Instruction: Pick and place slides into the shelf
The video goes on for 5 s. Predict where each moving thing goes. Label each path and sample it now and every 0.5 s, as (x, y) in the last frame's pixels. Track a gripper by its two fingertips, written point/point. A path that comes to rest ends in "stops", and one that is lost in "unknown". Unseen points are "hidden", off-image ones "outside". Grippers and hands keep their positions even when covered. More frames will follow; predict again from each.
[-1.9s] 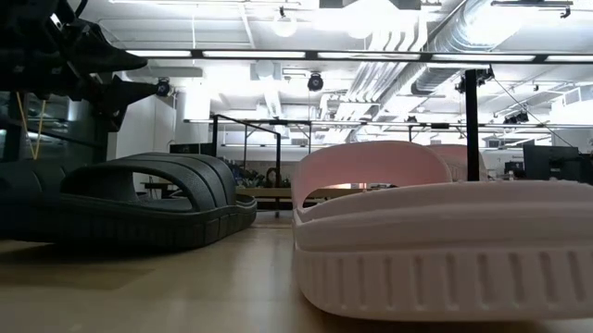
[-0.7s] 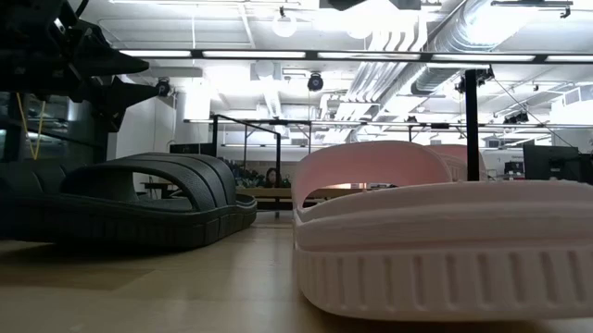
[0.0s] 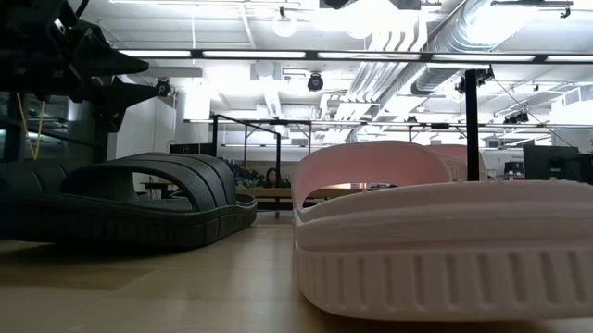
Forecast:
pink slide sandal: (435, 231) (435, 231) (435, 231) (435, 231) (435, 231) (435, 231) (435, 231) (435, 231) (435, 231) (435, 220) (435, 205)
robot's right gripper: outside/(334, 10) (373, 11)/(362, 20) (383, 59)/(370, 53) (386, 103)/(371, 86) (360, 108)/(350, 91) (363, 109)/(352, 91) (373, 151)/(359, 123) (359, 166)/(350, 136) (373, 185)/(362, 152) (377, 188)/(369, 157) (377, 176)/(377, 175)

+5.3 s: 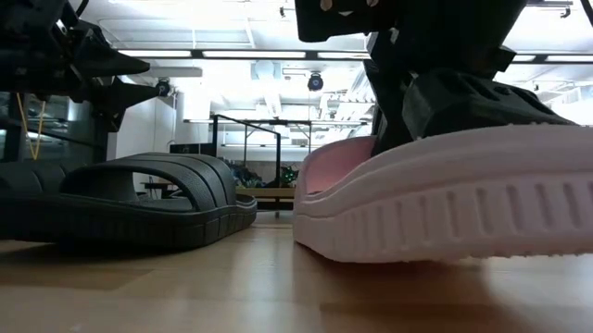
pink slide sandal: (435, 196) (435, 163) (399, 95) (328, 73) (272, 53) (271, 68) (275, 83) (309, 82) (350, 110) (351, 114) (352, 119)
robot's right gripper: (375, 176)/(375, 176) (386, 168)/(386, 167) (363, 129)/(363, 128) (348, 137)/(348, 137) (304, 71)/(304, 71) (297, 80)/(297, 80) (296, 95)/(296, 95) (336, 82)/(336, 82) (369, 106)/(369, 106) stops

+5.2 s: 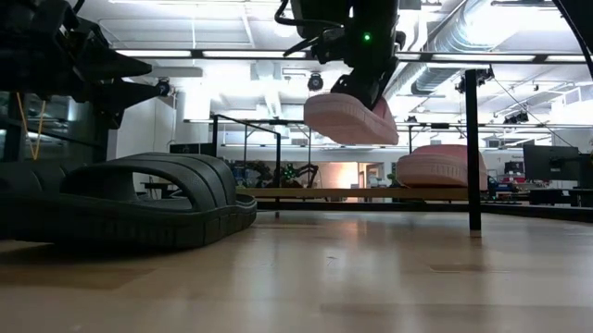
pink slide sandal: (352, 120) (351, 122) (349, 120) (353, 118) (357, 93) (372, 99) (379, 120) (374, 136) (376, 149) (375, 165) (380, 169)
robot's right gripper: (369, 112)/(369, 112) (368, 113)/(368, 113) (365, 111)/(365, 111) (367, 111)/(367, 111) (369, 92)/(369, 92) (371, 92)/(371, 92) (378, 110)/(378, 110) (378, 128)/(378, 128) (389, 143)/(389, 143) (390, 159)/(390, 159) (393, 164)/(393, 164)

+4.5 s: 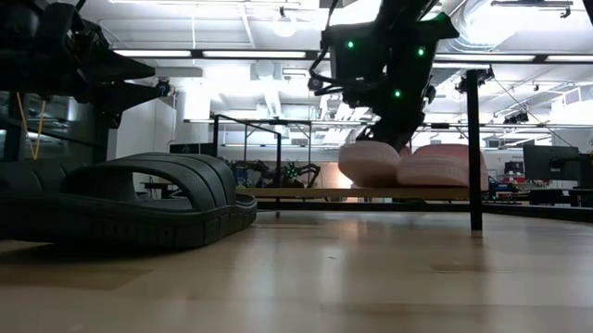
robot's left gripper: (164, 83)/(158, 65) (164, 83)/(158, 65) (164, 83)/(158, 65) (164, 83)/(158, 65) (164, 83)/(158, 65) (163, 82)/(156, 63) (160, 82)/(150, 60) (157, 78)/(144, 53) (151, 69)/(134, 42) (131, 65)/(104, 31) (116, 96)/(88, 64)
robot's right gripper: (390, 159)/(390, 159) (393, 164)/(393, 164) (390, 168)/(395, 161) (363, 139)/(369, 133) (339, 123)/(346, 121) (293, 90)/(302, 93) (270, 39)/(279, 50) (263, 27)/(273, 40) (213, 17)/(224, 35) (230, 46)/(240, 58) (235, 57)/(244, 68)

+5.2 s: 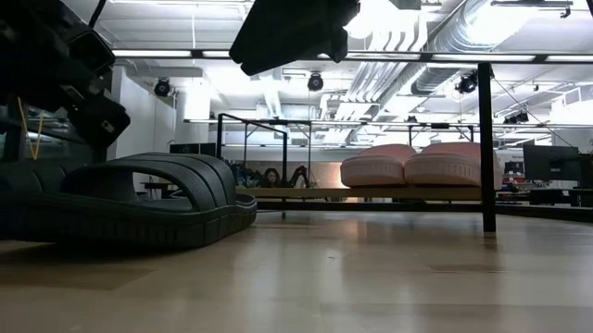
robot's left gripper: (123, 99)/(96, 69) (114, 111)/(92, 82) (134, 74)/(115, 40) (143, 23)/outside (118, 93)/(104, 71) (90, 108)/(70, 80) (56, 125)/(28, 95) (72, 143)/(44, 116) (58, 161)/(29, 134) (40, 153)/(6, 123) (26, 143)/(13, 132)
robot's right gripper: (235, 57)/(244, 68) (253, 77)/(260, 85) (270, 107)/(275, 110) (268, 114)/(273, 118) (268, 113)/(272, 118) (268, 112)/(272, 118) (266, 105)/(270, 111) (257, 97)/(262, 104) stops

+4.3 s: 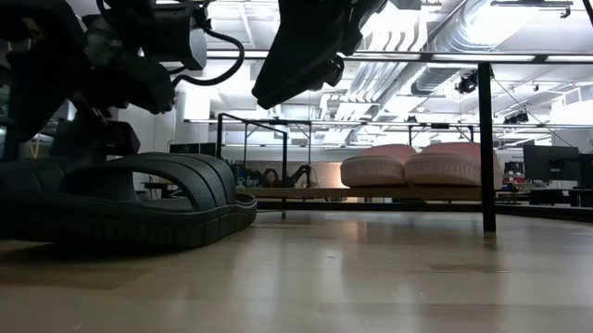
black slide sandal: (28, 197) (25, 196) (22, 194) (20, 193) (13, 188) (36, 146) (50, 102) (61, 60) (75, 24) (102, 14) (129, 5)
robot's left gripper: (54, 157)/(22, 126) (26, 145)/(1, 125) (25, 138)/(23, 136) (20, 137)/(20, 136) (3, 132)/(3, 132) (34, 86)/(34, 86) (74, 2)/(74, 2) outside outside outside outside
robot's right gripper: (257, 95)/(261, 103) (257, 95)/(261, 104) (257, 95)/(262, 104) (257, 96)/(261, 104) (258, 95)/(261, 97) (256, 71)/(257, 68) outside outside outside outside outside

